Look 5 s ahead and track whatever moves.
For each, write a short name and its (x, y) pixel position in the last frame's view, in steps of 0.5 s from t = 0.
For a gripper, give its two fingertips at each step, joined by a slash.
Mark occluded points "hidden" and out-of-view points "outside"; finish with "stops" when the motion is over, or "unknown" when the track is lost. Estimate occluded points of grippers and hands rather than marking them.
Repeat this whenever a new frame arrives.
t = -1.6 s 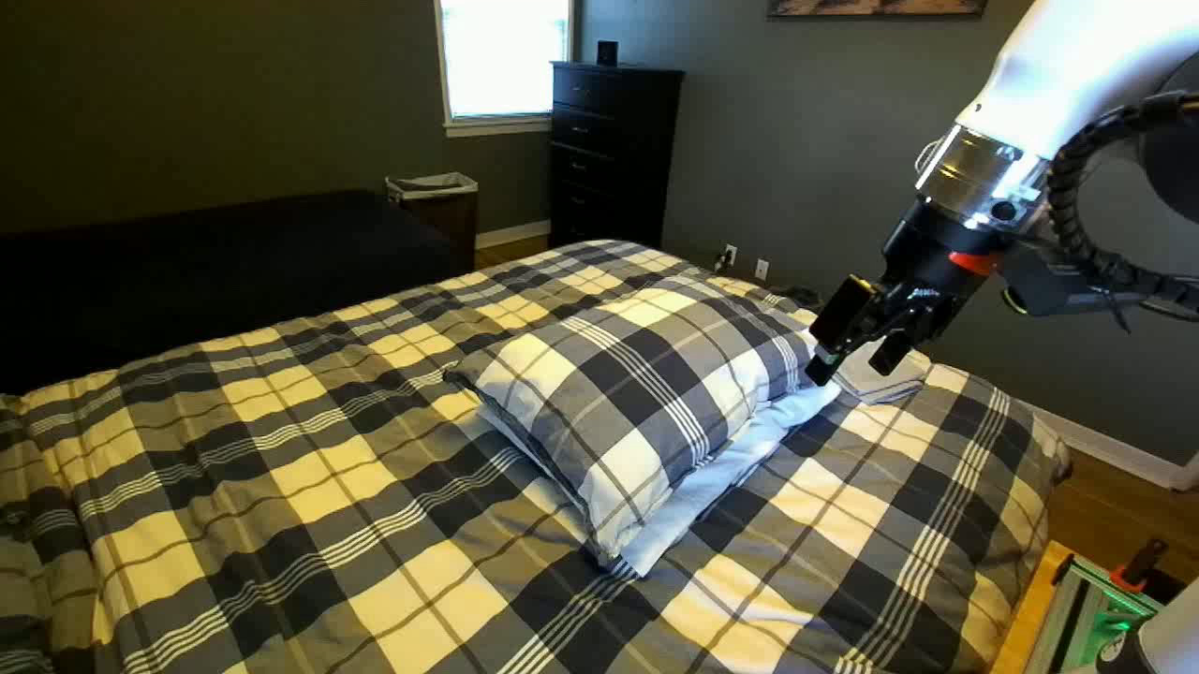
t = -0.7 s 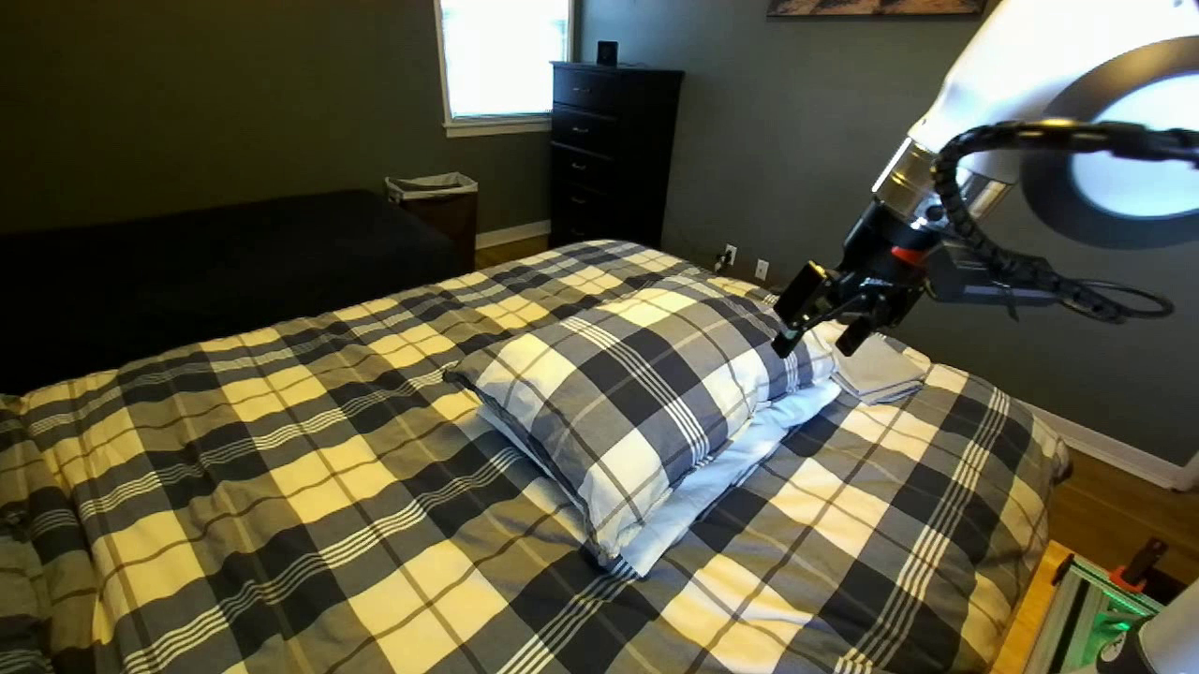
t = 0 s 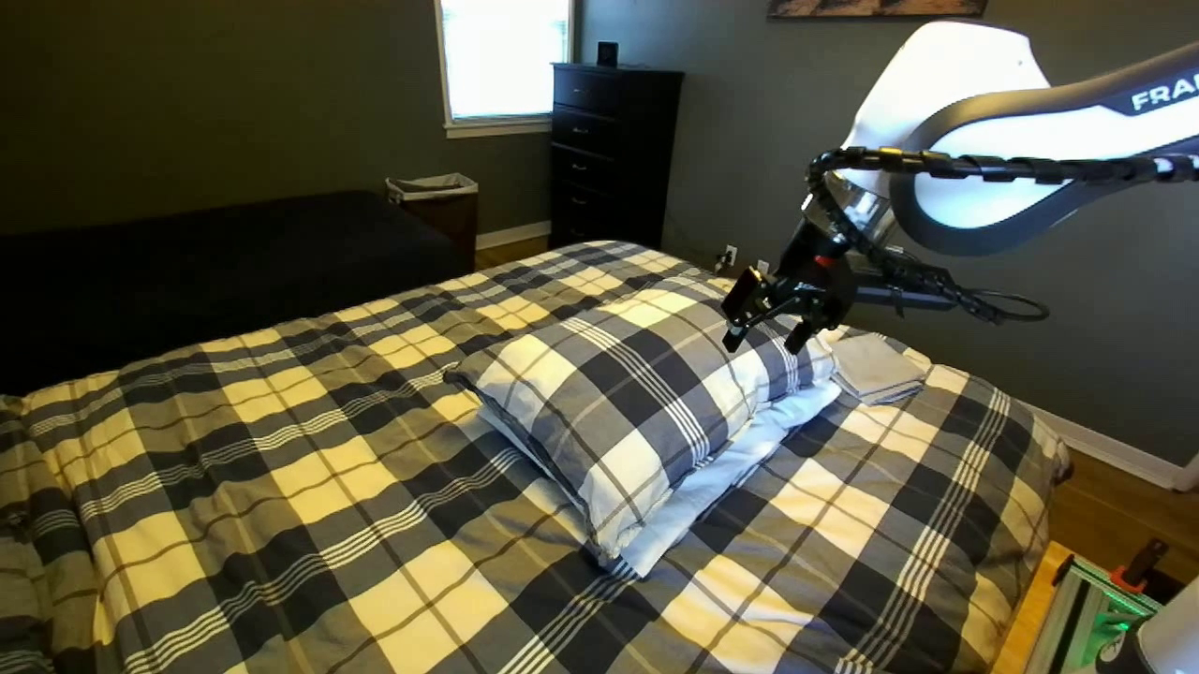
gripper: (787, 349)/(731, 347) (788, 347)/(731, 346) (798, 304)/(751, 310) (760, 287)/(723, 300) (741, 293)/(705, 306) (731, 303)/(696, 316) (697, 326)/(665, 340) (682, 338)/(652, 352) (672, 349)/(660, 354) (673, 349)/(673, 349) (683, 327)/(683, 327)

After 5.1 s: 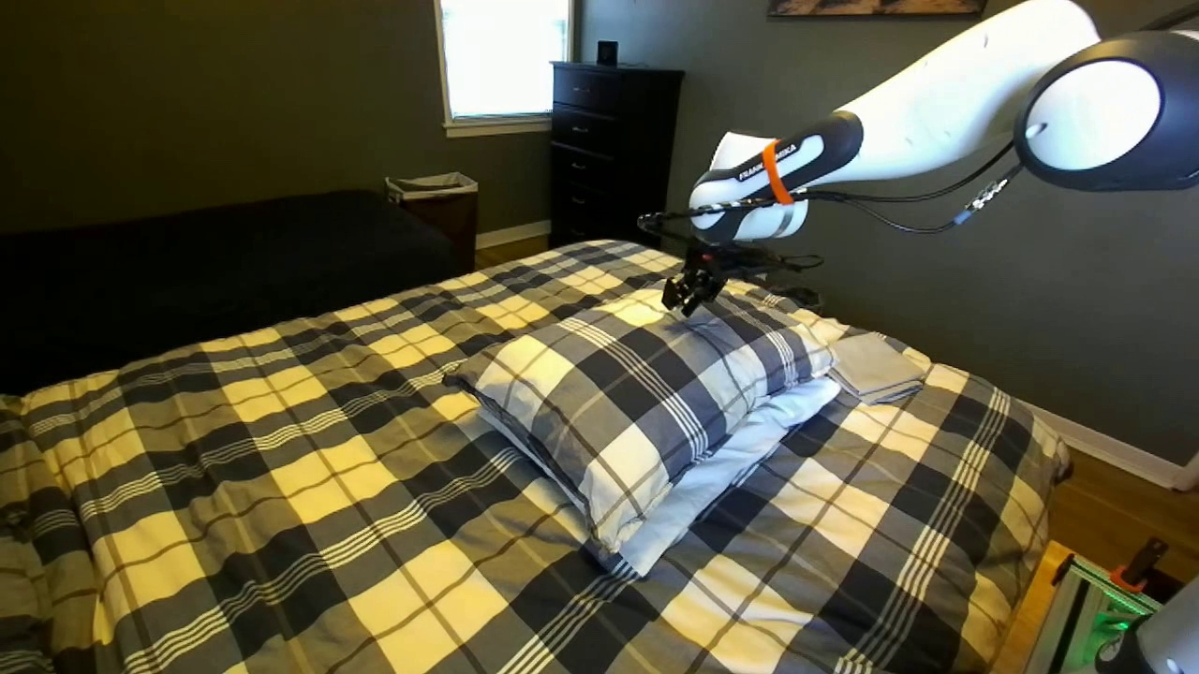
gripper: (686, 317)/(686, 317) (691, 307)/(687, 307) (688, 315)/(665, 322) (681, 327)/(650, 340) (678, 339)/(648, 352) (675, 347)/(646, 360) (662, 353)/(649, 359) (655, 353)/(655, 353) (661, 332)/(661, 332) (686, 325)/(684, 325) (719, 366)/(694, 372)

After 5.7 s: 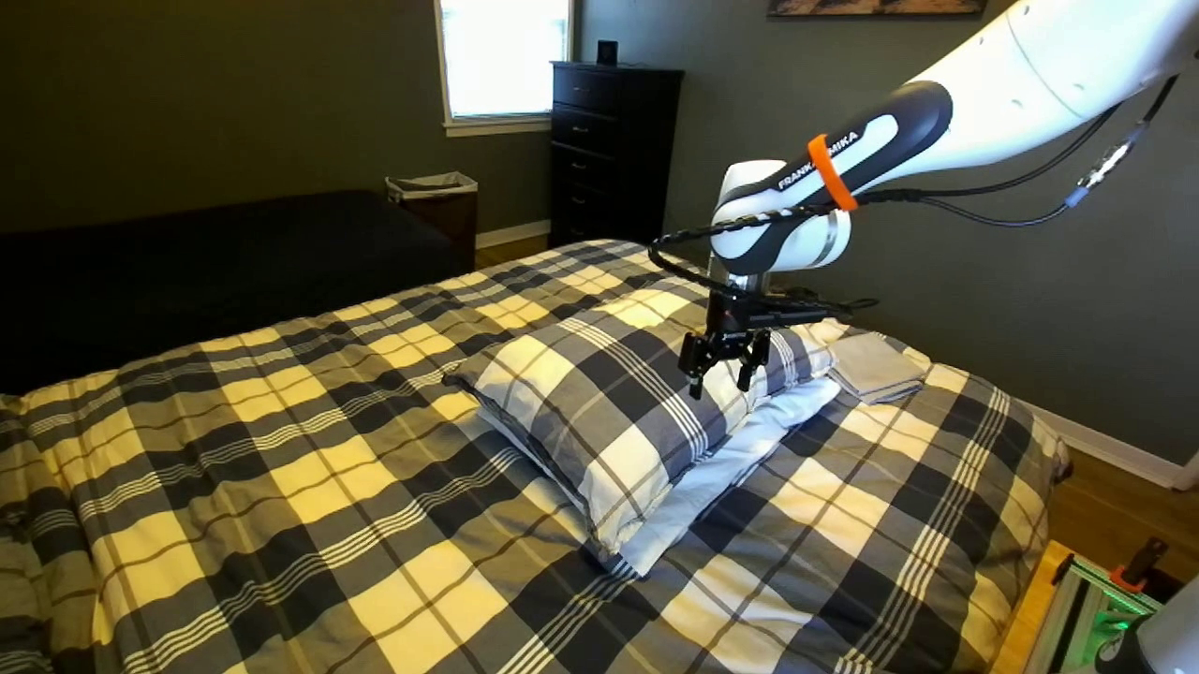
plaid pillow: (641, 391) (641, 391) (641, 391) (641, 391) (641, 393) (641, 395) (641, 395) (646, 391) (665, 388) (694, 401) (723, 414)
gripper: (742, 390)/(698, 398) (717, 428)/(674, 444) (702, 453)/(655, 471) (690, 469)/(640, 485) (660, 473)/(611, 486) (641, 488)/(608, 498) (630, 494)/(624, 496) (641, 496)/(637, 498) (701, 489)/(698, 492) (789, 479)/(787, 482) (878, 471)/(877, 475)

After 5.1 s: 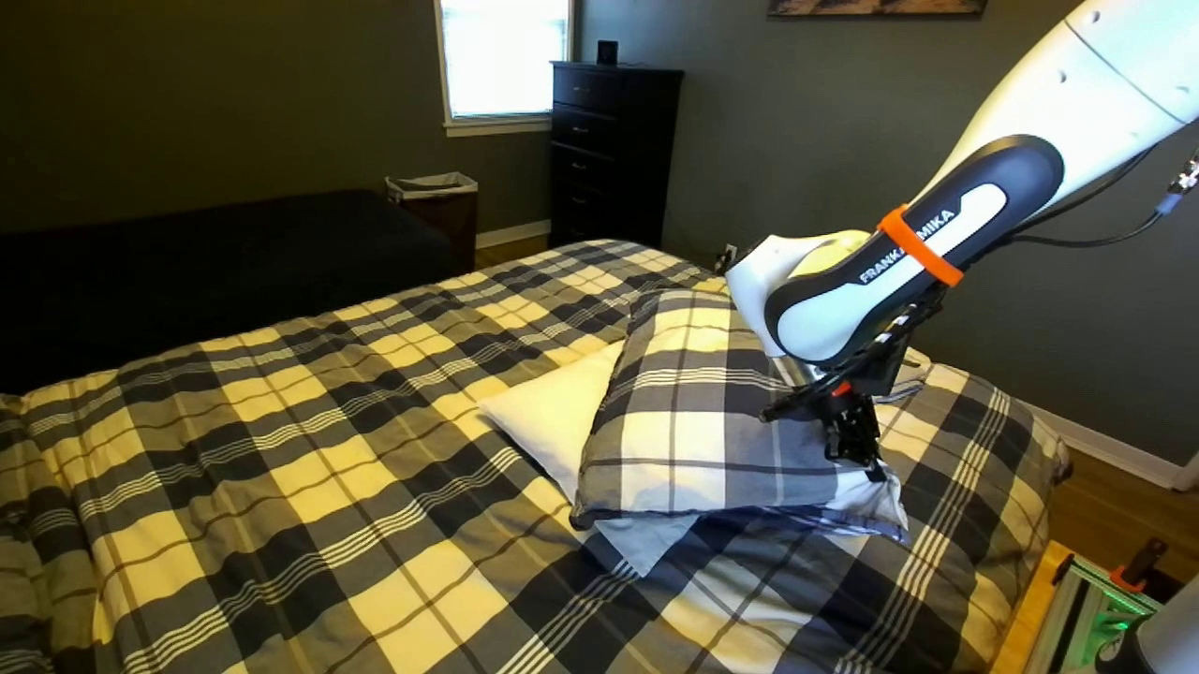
plaid pillow: (727, 416) (715, 429) (710, 438) (717, 454) (725, 465) (724, 483) stops
gripper: (881, 474)/(880, 477) (864, 509)/(863, 512) (862, 524)/(858, 526) (876, 540)/(870, 542) (896, 559)/(890, 561) (877, 475)/(841, 490) (852, 376)/(799, 395) (846, 367)/(795, 385) (843, 331)/(791, 338) (809, 316)/(762, 314) (766, 318)/(722, 317)

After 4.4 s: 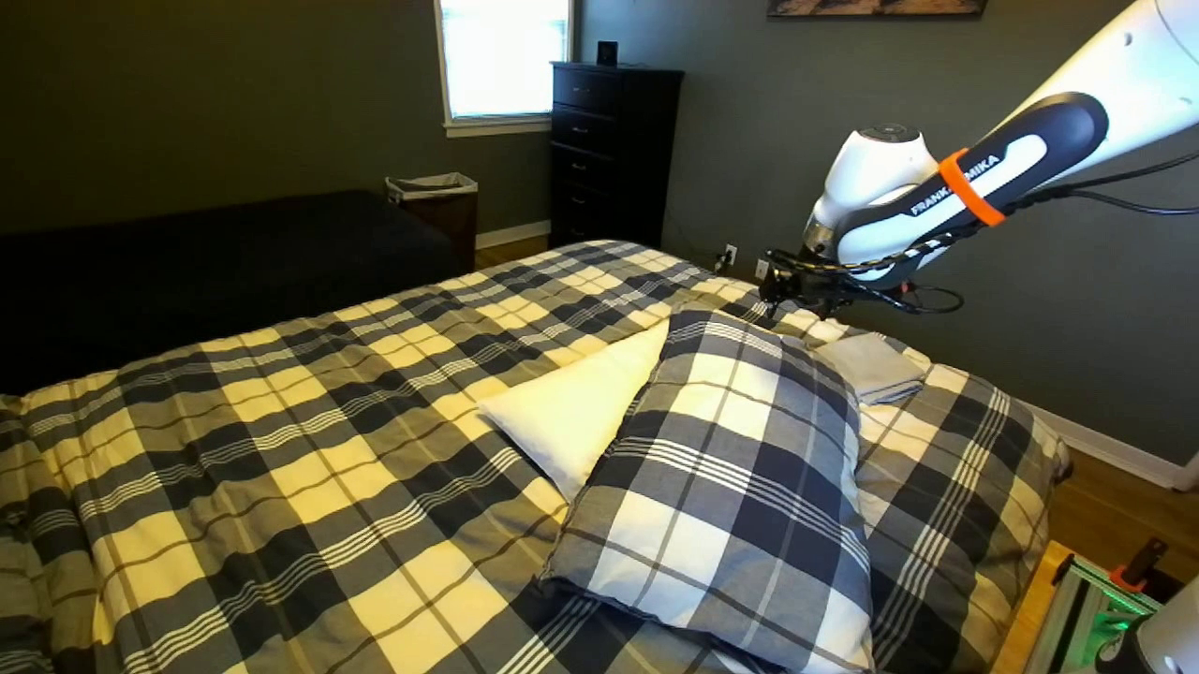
plaid pillow: (723, 487) (723, 487) (723, 488) (723, 492) (725, 490) (733, 484) (744, 478) (763, 472) (782, 465) (818, 468) (835, 474)
gripper: (819, 317)/(771, 316) (774, 316)/(729, 315) (739, 324)/(697, 326) (725, 338)/(686, 343) (720, 339)/(703, 343) (730, 327)/(727, 327) (776, 311)/(774, 312) (822, 297)/(819, 298) (870, 300)/(867, 302) (921, 303)/(918, 305) (924, 312)/(921, 314)

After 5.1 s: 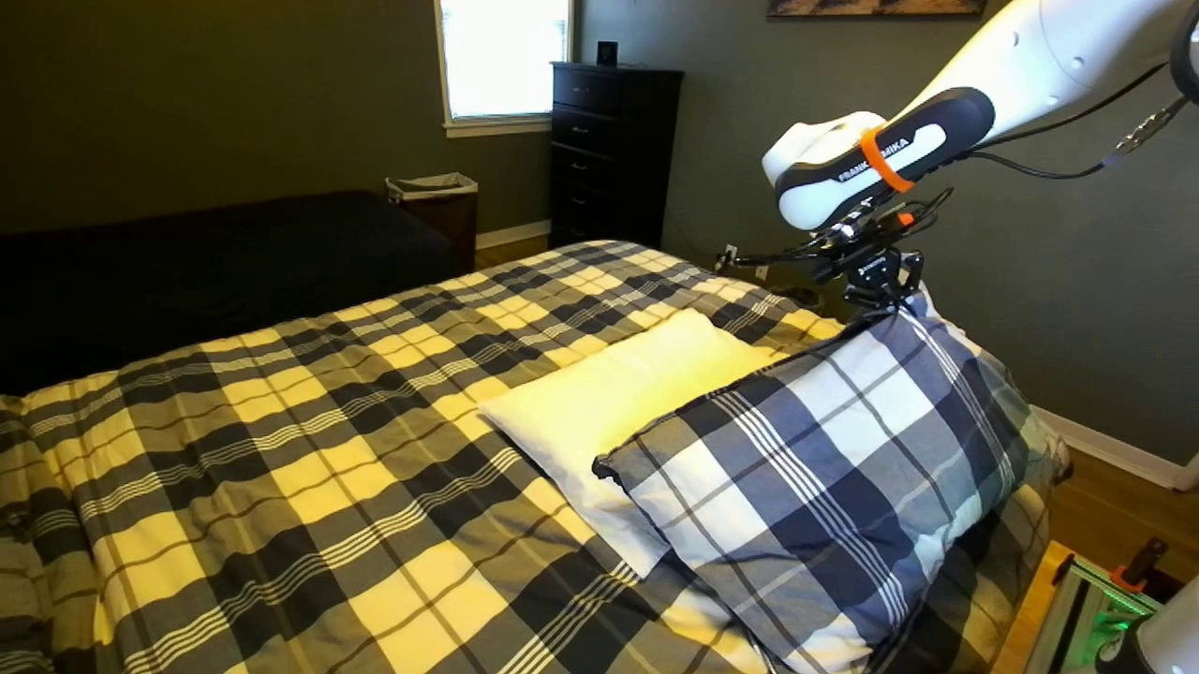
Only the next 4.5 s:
plaid pillow: (830, 476) (810, 485) (798, 490) stops
gripper: (915, 314)/(912, 316) (852, 317)/(847, 319) (815, 300)/(783, 306) (773, 298)/(728, 299) (754, 312)/(710, 315) (740, 318)/(696, 323) (688, 356)/(648, 370) (643, 391)/(608, 416) (615, 415)/(583, 446) (594, 433)/(562, 468)

